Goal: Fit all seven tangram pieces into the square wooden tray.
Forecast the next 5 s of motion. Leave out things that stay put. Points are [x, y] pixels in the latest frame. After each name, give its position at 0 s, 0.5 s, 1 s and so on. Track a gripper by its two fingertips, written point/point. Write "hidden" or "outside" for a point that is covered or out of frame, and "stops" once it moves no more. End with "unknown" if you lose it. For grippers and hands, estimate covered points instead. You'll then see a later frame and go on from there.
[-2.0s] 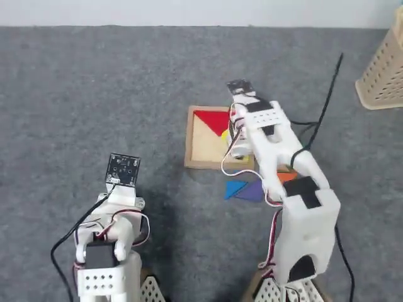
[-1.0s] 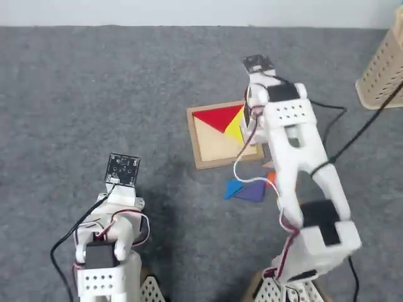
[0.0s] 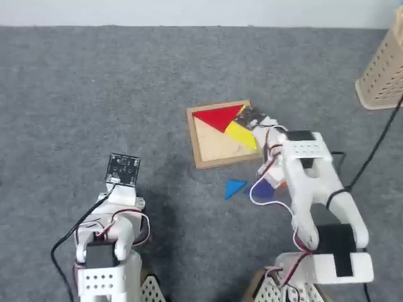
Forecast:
orange parallelogram: [280, 180] hidden [274, 181] [273, 180] [271, 180] [270, 180] [268, 181] [267, 182] [251, 163] [216, 140] [214, 140]
purple triangle: [261, 191] [259, 199] [261, 200] [261, 199] [260, 199] [260, 199] [260, 202] stops
right gripper: [269, 177]/[275, 172] [266, 187]/[274, 179] [268, 186]/[281, 173] [269, 187]/[283, 172] [266, 186]/[280, 171] [265, 186]/[277, 172] [263, 187]/[275, 174] [262, 188]/[273, 176] [246, 168]/[258, 157] [211, 145]/[222, 135] [209, 145]/[220, 134]

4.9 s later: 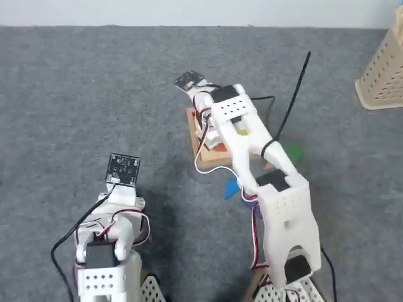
orange parallelogram: [214, 140] [214, 142] [214, 141] [213, 141] [213, 141] [208, 136] [204, 133] [204, 133] [203, 133] hidden hidden
right gripper: [209, 145]/[220, 134] [210, 148]/[219, 135] [206, 141]/[219, 131] [204, 133]/[220, 126] [211, 134]/[220, 131] [208, 135]/[214, 132] [205, 135]/[211, 132] [207, 139]/[213, 136] [209, 143]/[215, 140] [204, 141]/[210, 137] [200, 138]/[206, 135]

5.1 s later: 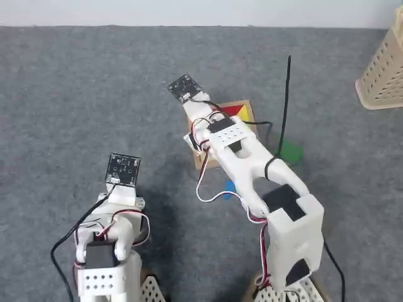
small brown triangle: hidden [275, 165] [275, 165] [275, 165] hidden hidden hidden hidden [276, 146] [254, 141] [227, 136]
right gripper: [199, 138]/[205, 134] [208, 131]/[215, 128] [258, 142]/[264, 140] [272, 155]/[283, 152] [268, 171]/[278, 161] [269, 168]/[278, 158] [270, 166]/[277, 156] [270, 160]/[277, 151] [270, 149]/[279, 141] [247, 140]/[258, 134] [220, 135]/[232, 130]

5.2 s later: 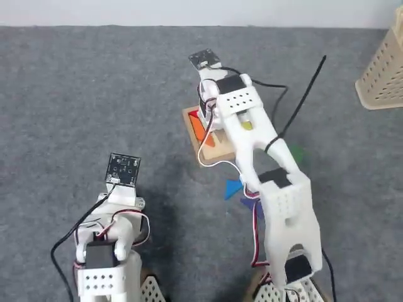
right gripper: [213, 133]/[224, 128] [212, 134]/[224, 129] [212, 134]/[225, 129] [219, 134]/[229, 130] [221, 135]/[227, 133] [215, 136]/[221, 134] [212, 136]/[218, 133] [208, 137]/[214, 135] [204, 139]/[210, 136] [209, 139]/[215, 136] [214, 134]/[220, 131]

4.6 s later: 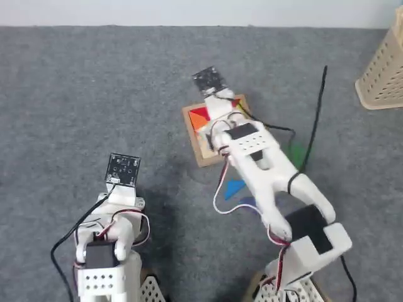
square wooden tray: [222, 130] [221, 128] [221, 126] [221, 126] [222, 131] [225, 138] stops
large yellow triangle: [239, 123] [239, 122] [239, 121] hidden hidden [242, 131] stops
orange parallelogram: [200, 126] [199, 124] [198, 123] [198, 123] [200, 127] [201, 135] stops
small brown triangle: hidden [212, 124] [212, 124] [212, 124] [213, 129] [215, 137] [215, 137] [215, 137] [215, 137] [215, 137] hidden
right gripper: [212, 138]/[219, 135] [214, 133]/[220, 130] [215, 128]/[222, 126] [220, 136]/[226, 133] [223, 147]/[229, 144] [223, 155]/[229, 152] [250, 155]/[262, 151] [277, 156]/[294, 150] [281, 157]/[298, 147] [274, 157]/[292, 144] [251, 154]/[268, 141]

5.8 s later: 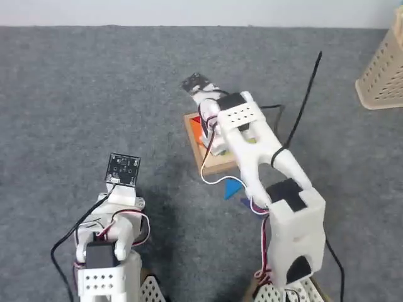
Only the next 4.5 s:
right gripper: [214, 150]/[230, 138] [216, 152]/[232, 140] [216, 155]/[231, 142] [213, 158]/[228, 143] [215, 152]/[230, 139] [223, 137]/[236, 130] [205, 157]/[211, 153] [214, 158]/[220, 155] [215, 157]/[221, 154] [207, 160]/[212, 156]

